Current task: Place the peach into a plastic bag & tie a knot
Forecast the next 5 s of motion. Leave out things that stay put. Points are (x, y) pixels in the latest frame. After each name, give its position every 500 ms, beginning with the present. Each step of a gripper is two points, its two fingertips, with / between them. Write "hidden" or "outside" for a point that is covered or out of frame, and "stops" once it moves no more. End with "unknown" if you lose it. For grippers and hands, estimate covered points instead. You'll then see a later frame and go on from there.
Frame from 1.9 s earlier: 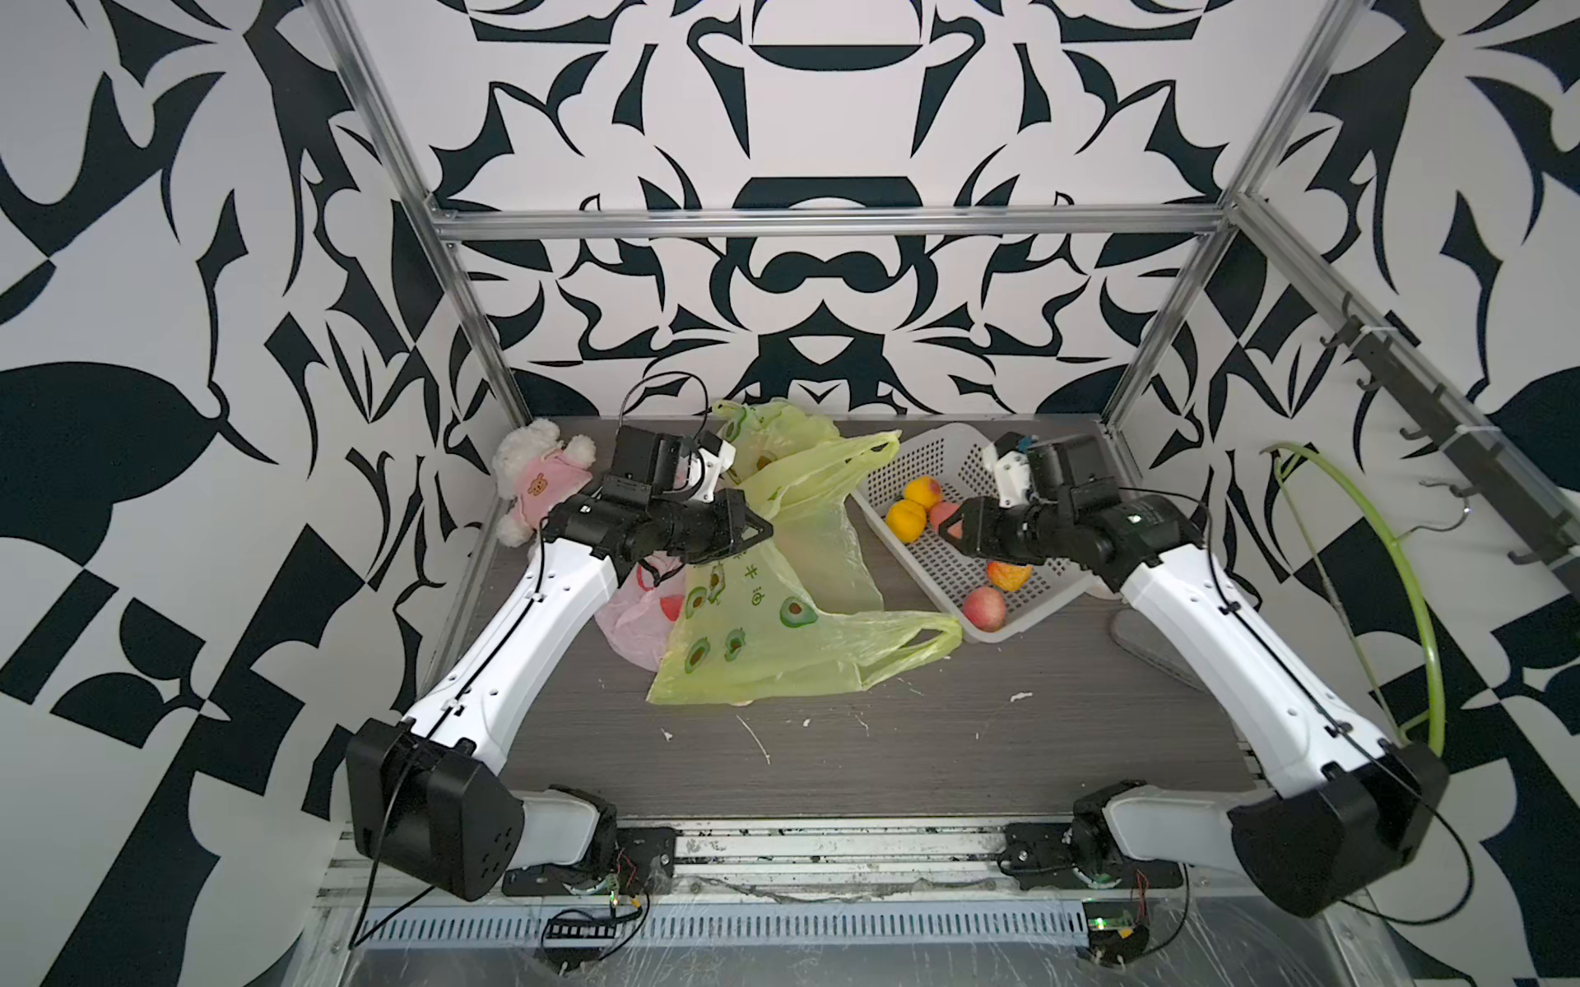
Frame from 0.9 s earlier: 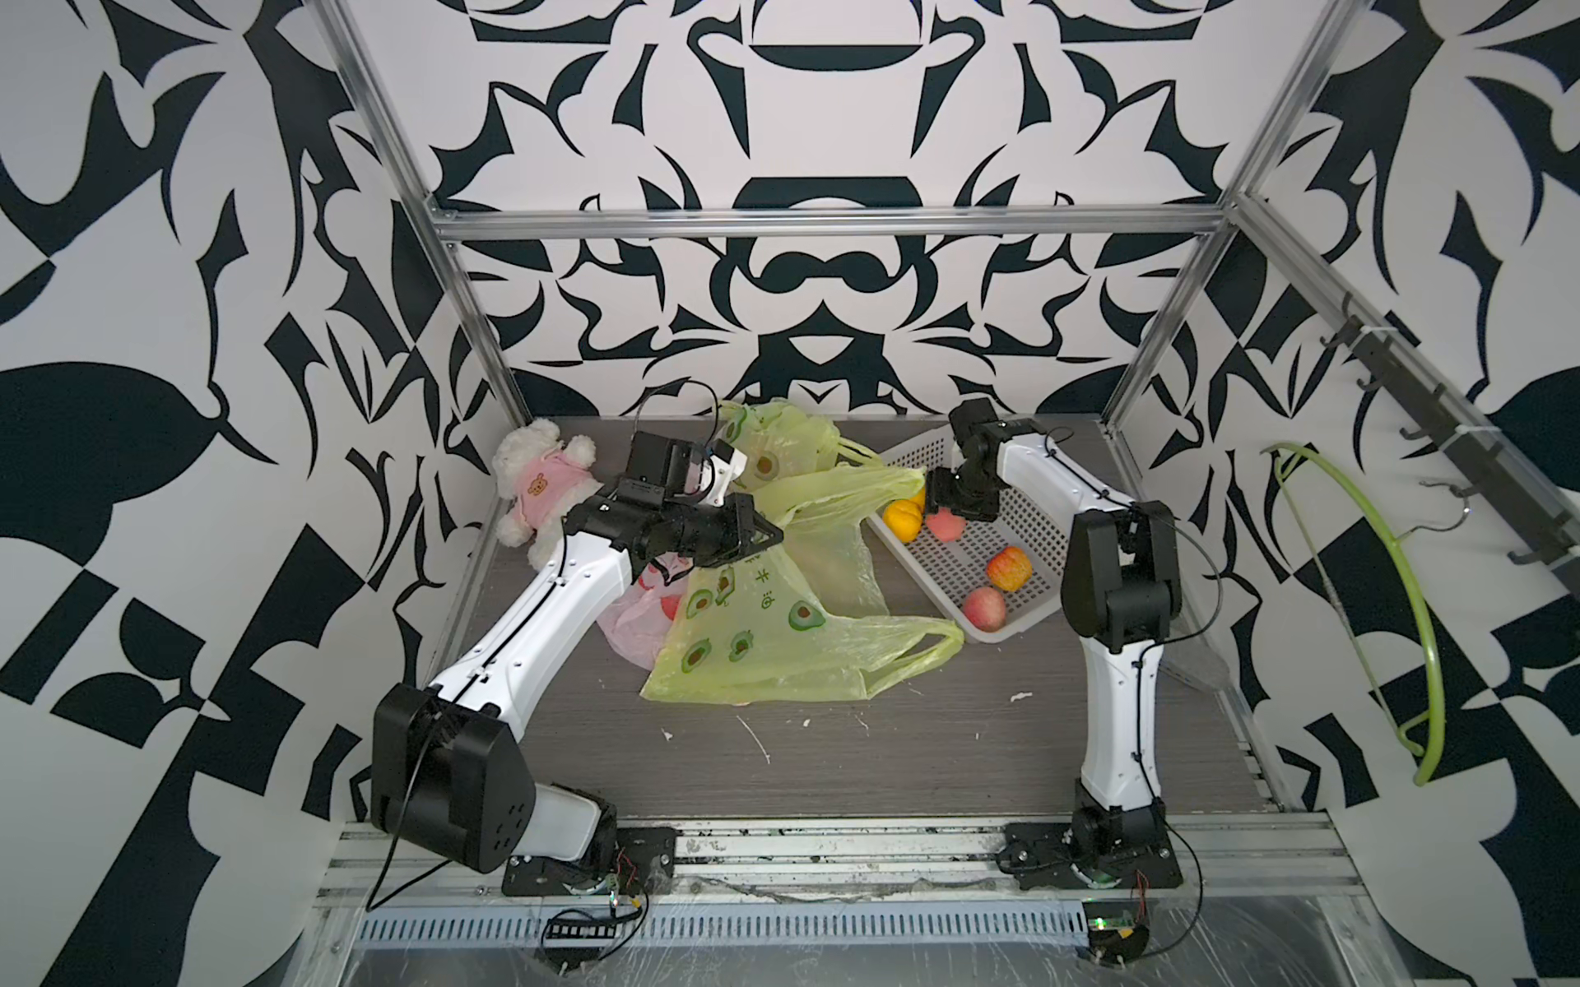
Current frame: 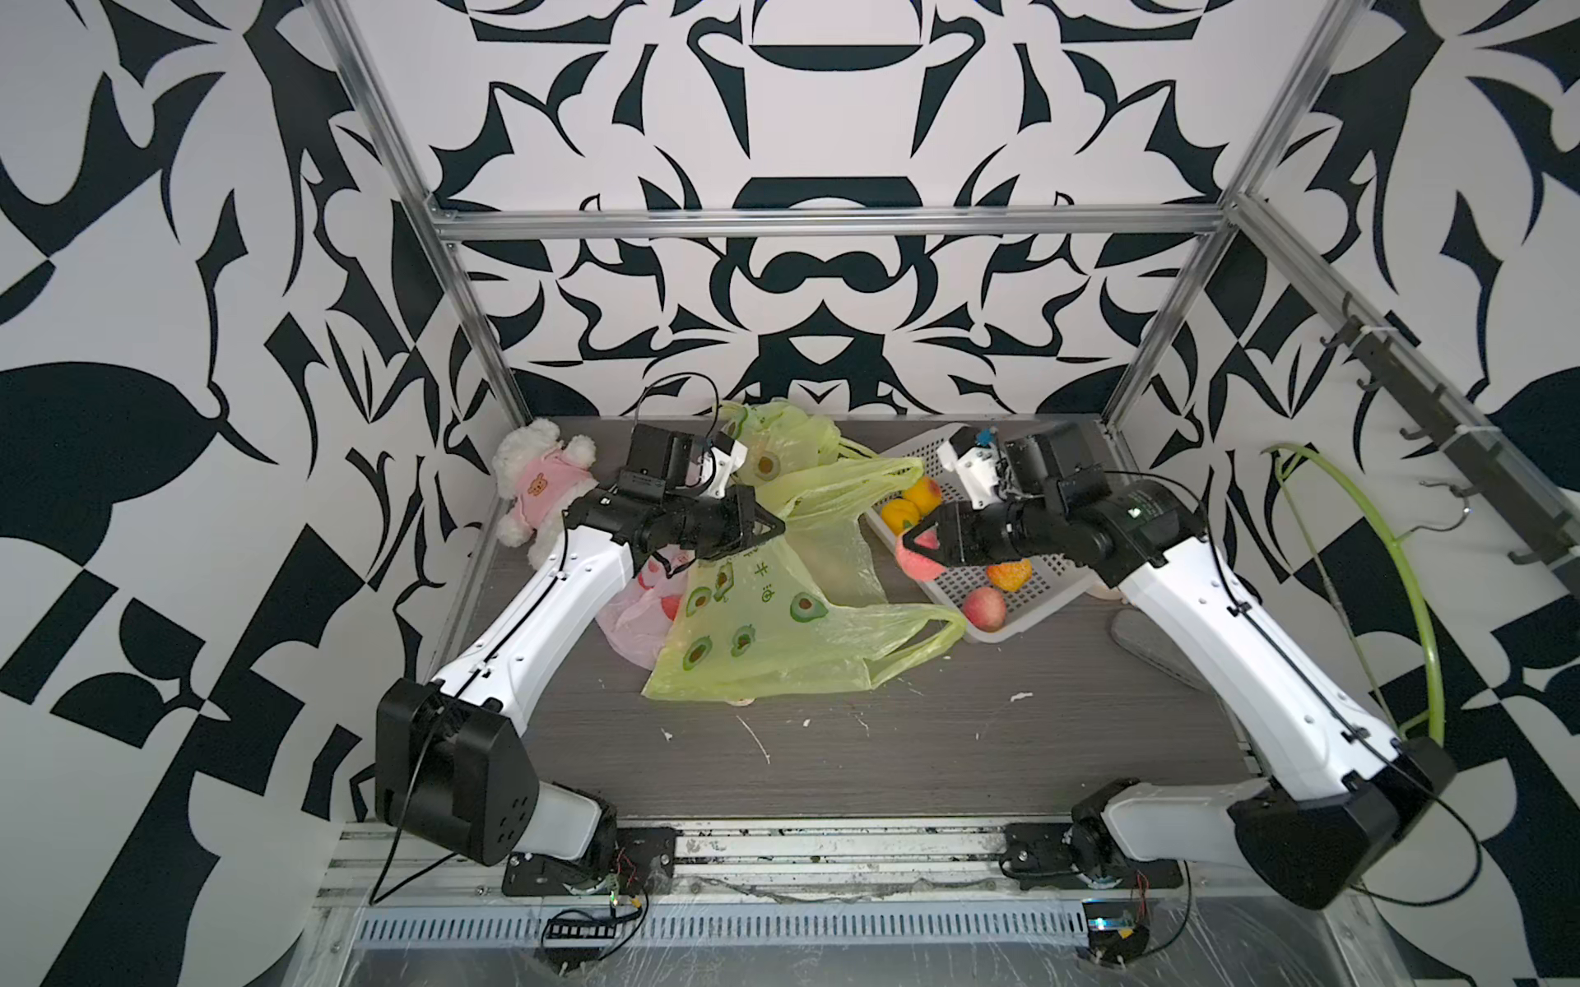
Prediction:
pink peach: (918, 560) (840, 608) (774, 645) stops
orange-red peach: (1007, 570) (1007, 570) (1007, 570) (1007, 570) (1005, 564) (943, 562) (852, 561) (809, 571) (796, 594) (783, 617) (783, 617)
red-pink peach: (985, 607) (985, 607) (985, 607) (985, 607) (985, 607) (985, 607) (985, 607) (985, 607) (985, 607) (985, 607) (931, 582)
right gripper: (904, 538)/(923, 560) (867, 526)/(882, 545) (941, 493)/(952, 512) (986, 523)/(1013, 542) (984, 553)/(1021, 569) (927, 550)/(947, 571) (835, 544)/(853, 563) (838, 552)/(864, 567) (902, 572)/(933, 586) (965, 592)/(1002, 605) (913, 568)/(943, 583)

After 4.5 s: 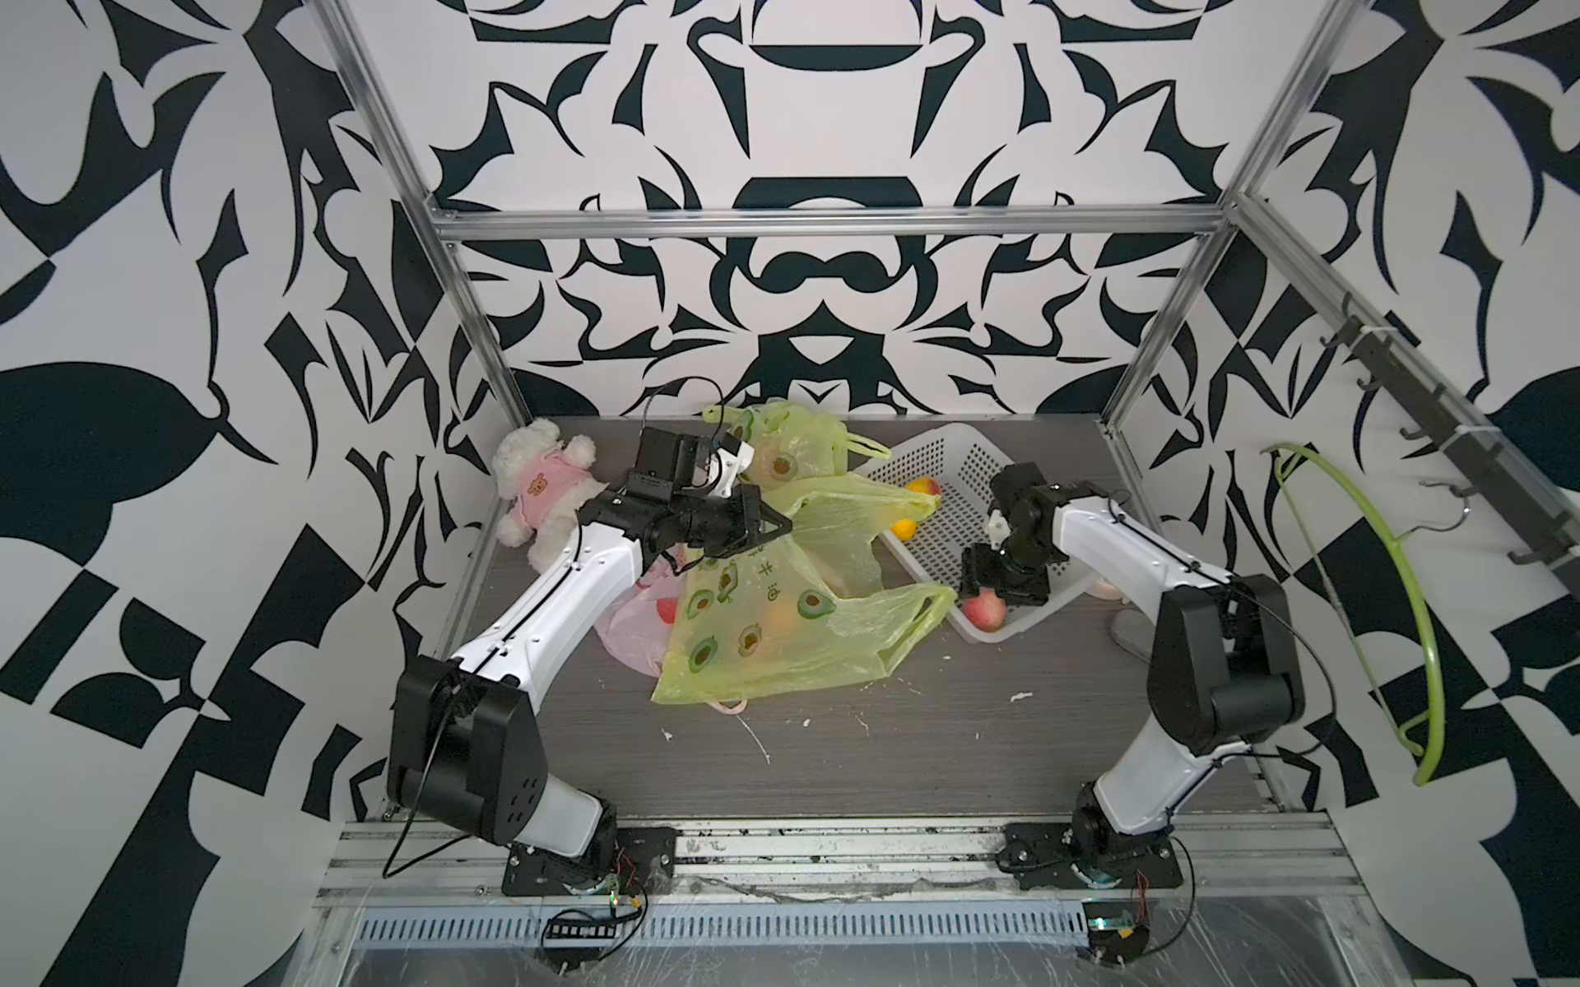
yellow-green avocado-print plastic bag: (790, 602) (790, 602) (790, 602) (789, 602) (787, 602) (785, 602) (785, 602) (779, 597) (772, 597) (763, 609) (753, 604)
pink peach: (765, 646) (765, 646) (765, 646) (764, 647) (759, 648) (755, 649) (755, 649) (746, 645) (733, 638) stops
orange-red peach: (783, 617) (783, 617) (783, 617) (783, 618) (786, 620) (787, 622) (787, 622) (775, 624) (760, 626) (750, 622) hidden
red-pink peach: (985, 607) (931, 582) (877, 558) (826, 555) (782, 587) (746, 612) (746, 612) (743, 609) (739, 607) (733, 607) hidden
right gripper: (965, 592)/(1002, 605) (913, 568)/(943, 583) (861, 545)/(885, 561) (847, 540)/(866, 558) (892, 563)/(907, 582) (927, 580)/(940, 600) (920, 568)/(934, 587) (886, 533)/(894, 547) (841, 502)/(841, 509) (803, 499)/(806, 507) (820, 495)/(822, 505)

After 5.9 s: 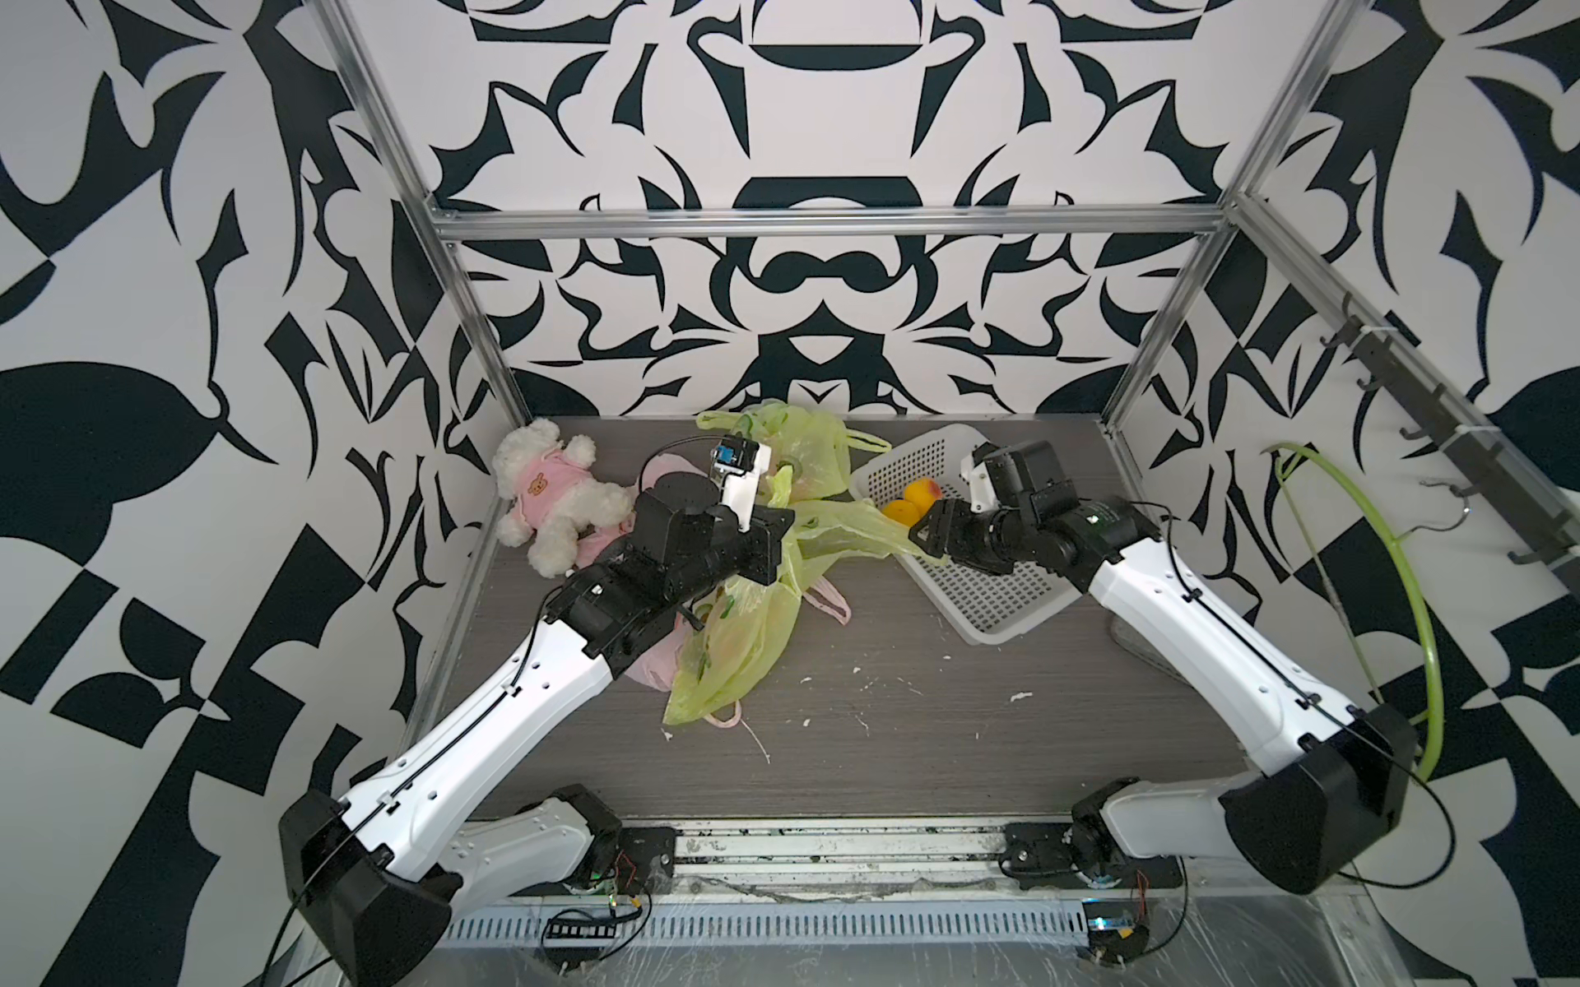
yellow-green avocado-print plastic bag: (753, 600) (753, 586) (762, 579) (785, 584) (808, 588) (817, 588) (817, 586) stops
pink peach: (723, 637) hidden hidden hidden (800, 703) (798, 702) (795, 700) (780, 688) (755, 671) (745, 665) (744, 662)
red-pink peach: hidden hidden hidden hidden (825, 676) (824, 675) (823, 674) (811, 668) (791, 657) stops
left gripper: (793, 511)/(793, 521) (774, 489)/(774, 498) (766, 473)/(766, 480) (775, 466)/(775, 473) (784, 459)/(784, 465) (790, 454)/(790, 461) (795, 449)/(795, 460) (785, 437)/(786, 452) (778, 445)/(779, 460) (792, 479)/(791, 488) (780, 479)/(780, 487)
right gripper: (908, 531)/(913, 540) (916, 517)/(920, 523) (910, 489)/(912, 495) (881, 442)/(884, 448) (853, 394)/(856, 401) (819, 387)/(822, 395) (781, 407)/(785, 417) (752, 415)/(758, 426) (745, 408)/(752, 423) (753, 410)/(758, 423) (767, 410)/(770, 419)

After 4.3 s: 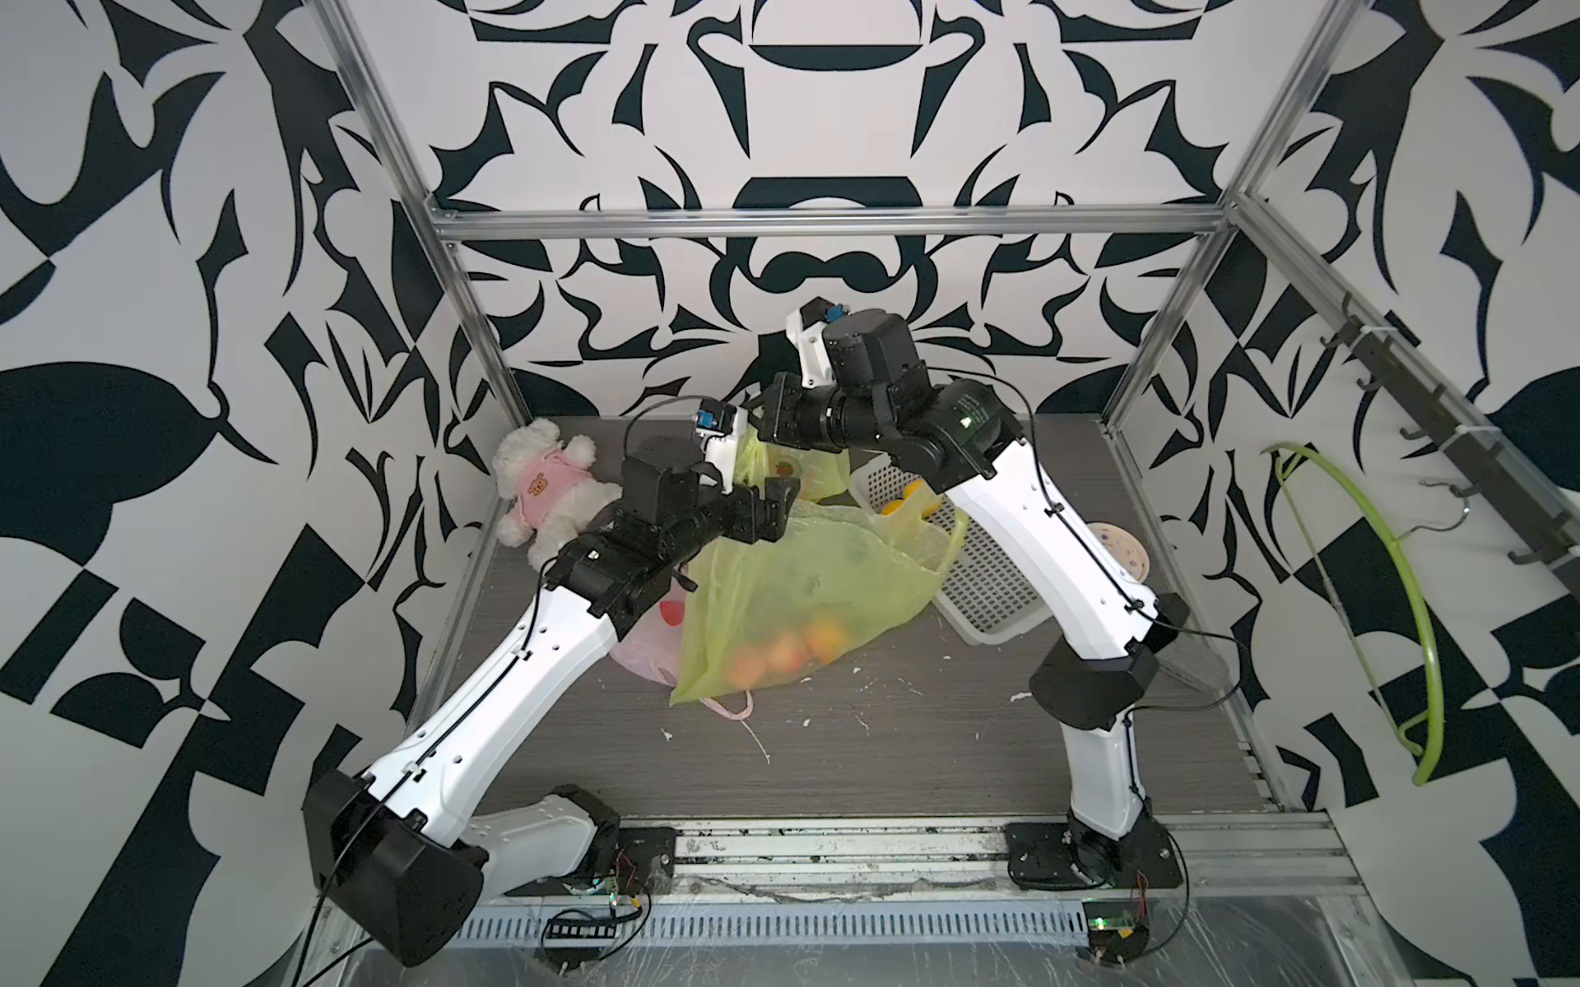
pink peach: (746, 666) (744, 663) (742, 661) (737, 658) (733, 656) (733, 656) (750, 662) (777, 672) (782, 675) (772, 673) (763, 671)
orange-red peach: (825, 639) (825, 639) (823, 639) (818, 636) (815, 634) (815, 634) (830, 641) (856, 652) (860, 656) (850, 656) (839, 656)
red-pink peach: (785, 654) (785, 653) (784, 651) (778, 648) (775, 646) (775, 646) (791, 653) (819, 664) (824, 668) (814, 667) (805, 666)
left gripper: (797, 479)/(795, 489) (785, 479)/(784, 487) (774, 478)/(774, 485) (770, 472)/(770, 480) (768, 470)/(768, 477) (770, 473)/(770, 480) (780, 481)/(780, 488) (796, 493)/(796, 499) (809, 502)/(809, 507) (821, 508)/(821, 512) (832, 513)/(832, 518)
right gripper: (748, 410)/(753, 424) (762, 410)/(765, 420) (794, 414)/(797, 422) (899, 436)/(904, 448) (959, 452)/(963, 465) (949, 459)/(952, 468) (919, 463)/(921, 470) (874, 465)/(877, 473) (845, 465)/(847, 472) (825, 462)/(826, 469) (805, 459)/(805, 466)

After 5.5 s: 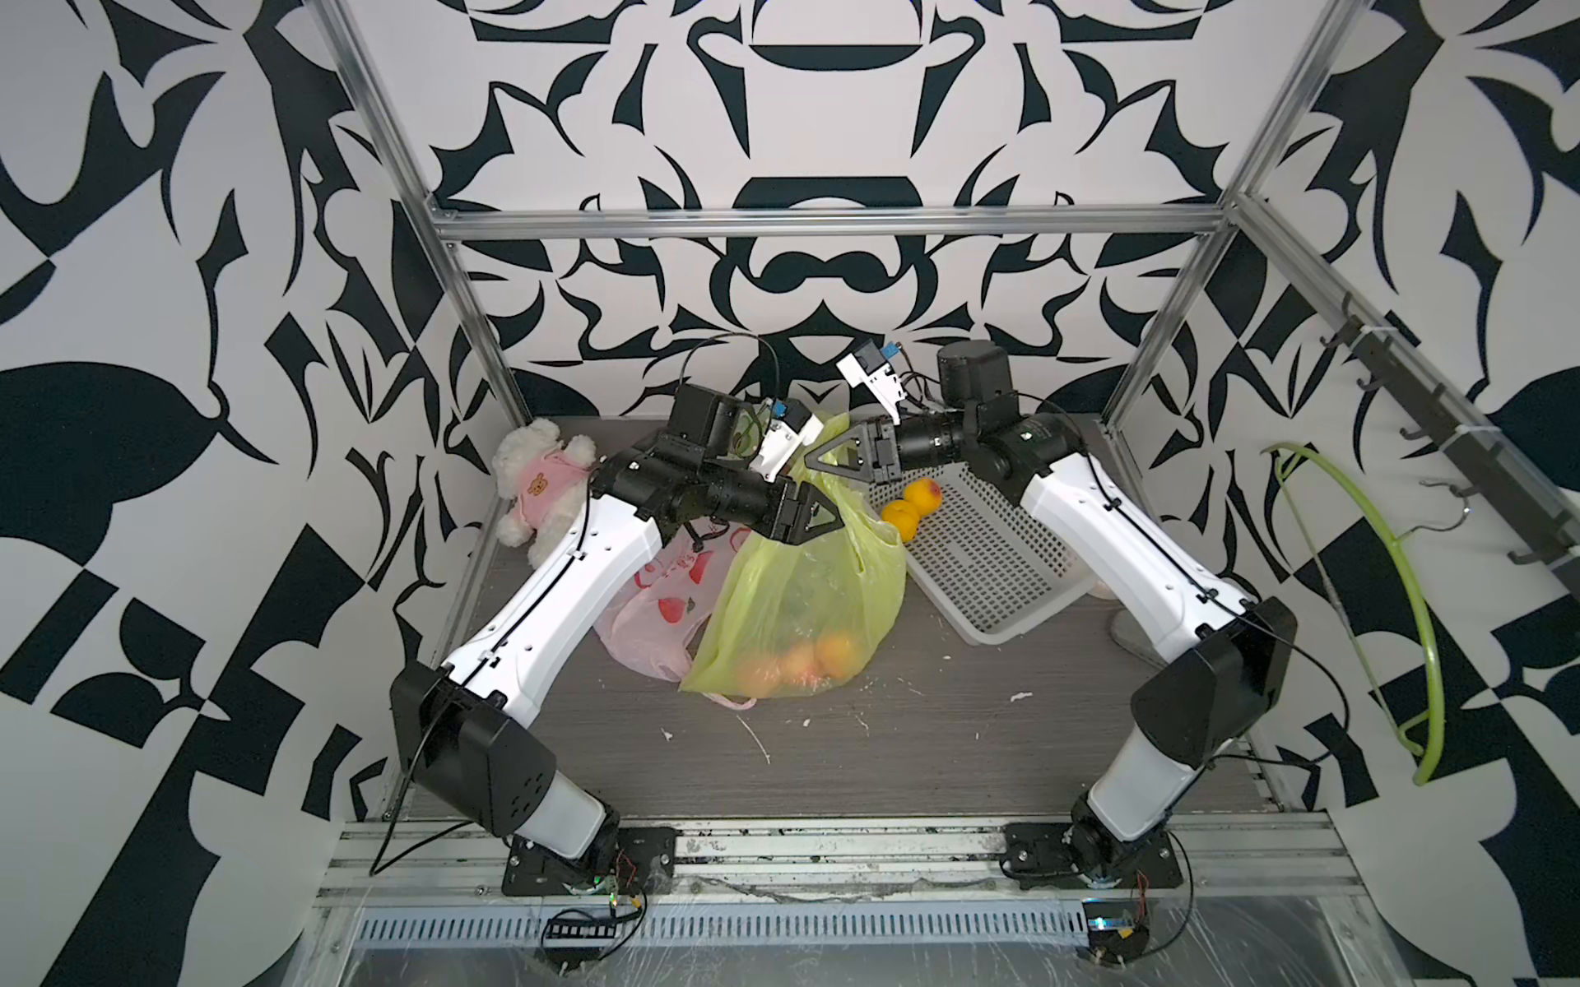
left gripper: (842, 518)/(842, 526) (852, 523)/(852, 528) (854, 509)/(854, 514) (847, 504)/(847, 509) (842, 503)/(842, 508) (844, 507)/(844, 512) (843, 513)/(843, 517) (833, 511)/(833, 516) (812, 498)/(812, 503) (793, 486)/(793, 491) (797, 496)/(797, 501)
right gripper: (805, 454)/(805, 461) (803, 457)/(803, 464) (798, 452)/(798, 459) (797, 454)/(797, 461) (850, 429)/(853, 438) (834, 419)/(839, 433) (815, 412)/(824, 433) (814, 435)/(819, 447) (817, 491)/(817, 498) (787, 563)/(787, 570) (790, 538)/(790, 545)

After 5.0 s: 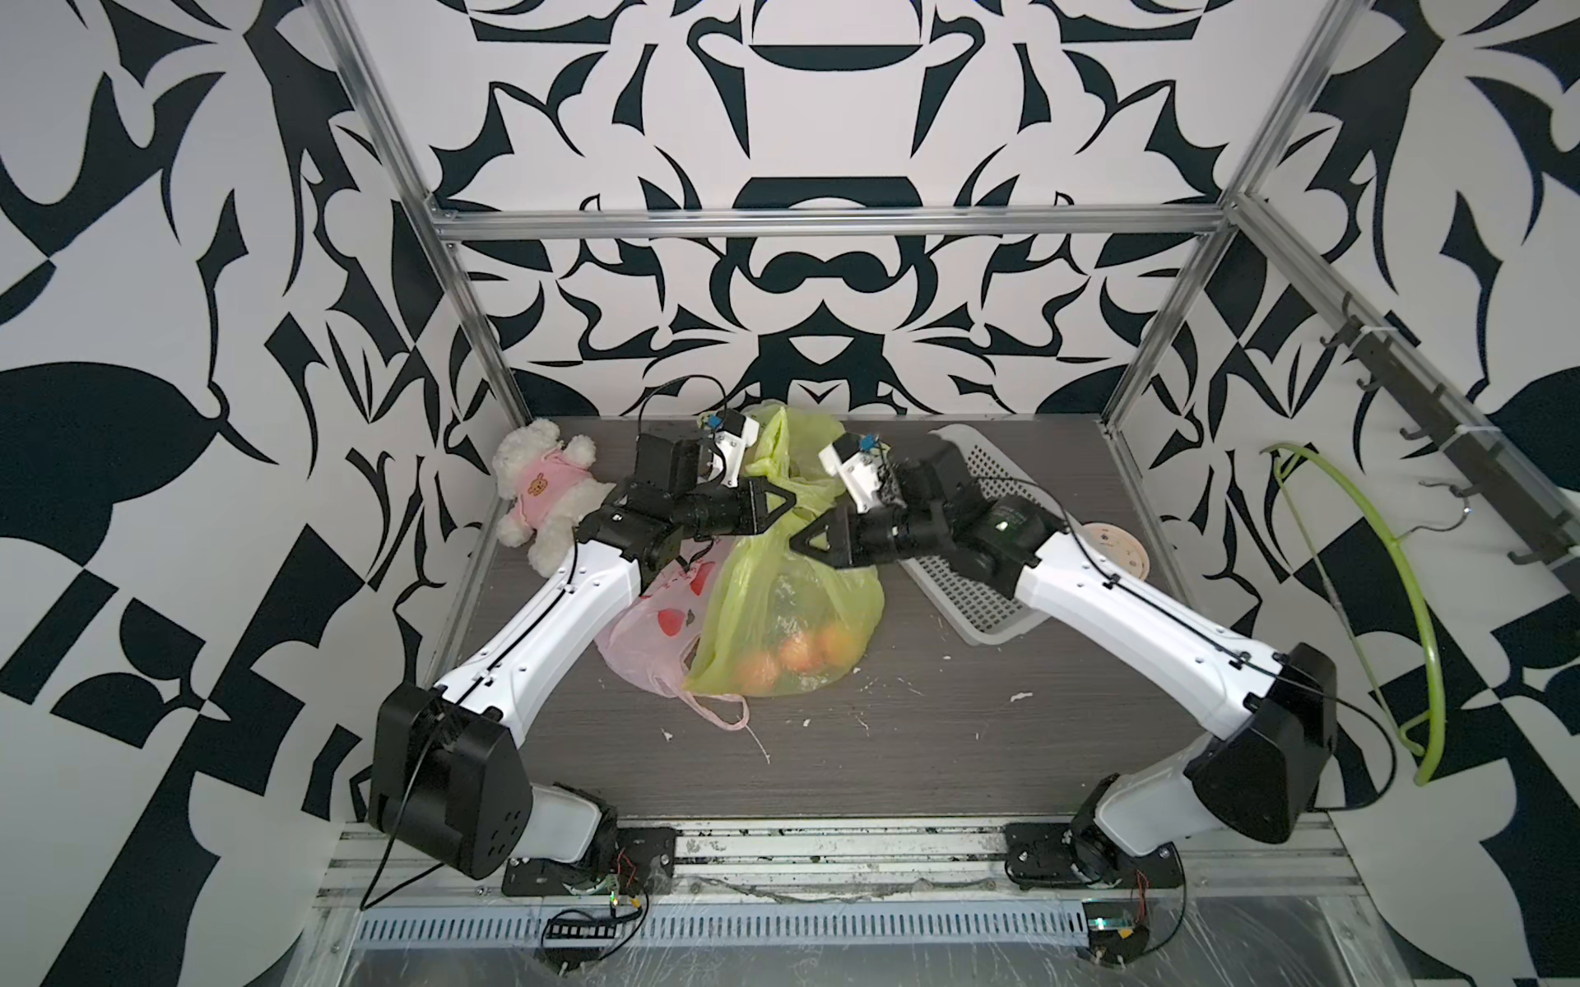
yellow-green avocado-print plastic bag: (787, 592) (789, 591) (791, 590) (793, 590) (791, 595) (788, 607) (793, 621) (800, 633) stops
pink peach: (755, 671) (755, 671) (755, 671) (755, 671) (756, 672) (759, 677) (764, 695) stops
orange-red peach: (837, 644) (835, 647) (833, 650) (832, 651) (834, 651) (838, 651) (846, 661) (854, 669) (859, 671) stops
red-pink peach: (797, 651) (797, 653) (797, 655) (797, 656) (798, 656) (800, 658) (806, 670) (814, 680) stops
pink strawberry-print plastic bag: (664, 619) (664, 619) (664, 619) (664, 619) (664, 620) (662, 625) (655, 644) (652, 659) stops
left gripper: (797, 496)/(797, 501) (801, 502)/(801, 507) (805, 507)/(805, 512) (806, 514)/(806, 519) (800, 517)/(800, 523) (786, 518)/(786, 526) (773, 526)/(773, 536) (775, 530)/(775, 538) (787, 528)/(787, 533) stops
right gripper: (790, 538)/(790, 545) (785, 494)/(786, 501) (781, 451)/(782, 456) (780, 423)/(782, 429) (778, 460)/(780, 467) (768, 539)/(769, 545) (766, 549)/(768, 555) (771, 552)/(773, 560) (773, 558)/(775, 565) (770, 558)/(770, 565) (787, 540)/(787, 548)

